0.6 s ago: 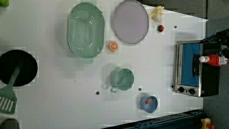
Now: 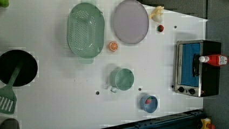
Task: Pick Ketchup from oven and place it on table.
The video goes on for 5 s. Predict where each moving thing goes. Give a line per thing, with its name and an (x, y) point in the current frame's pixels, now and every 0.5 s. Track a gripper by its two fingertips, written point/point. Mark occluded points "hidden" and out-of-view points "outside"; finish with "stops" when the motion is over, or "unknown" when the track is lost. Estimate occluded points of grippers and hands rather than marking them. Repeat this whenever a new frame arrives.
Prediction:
red ketchup bottle: (215, 60) (215, 60) (215, 60) (215, 60) (213, 61) (216, 61) (222, 60) (227, 58) (227, 56) (197, 55) (163, 66)
black robot gripper: outside outside outside outside (218, 55)/(218, 70) outside outside outside outside (184, 44)/(201, 56) (158, 58)/(171, 66)

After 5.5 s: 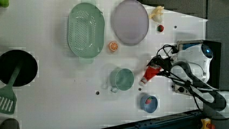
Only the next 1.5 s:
black robot gripper: (147, 66)/(157, 74) (171, 51)/(181, 63) (193, 37)/(202, 53) outside

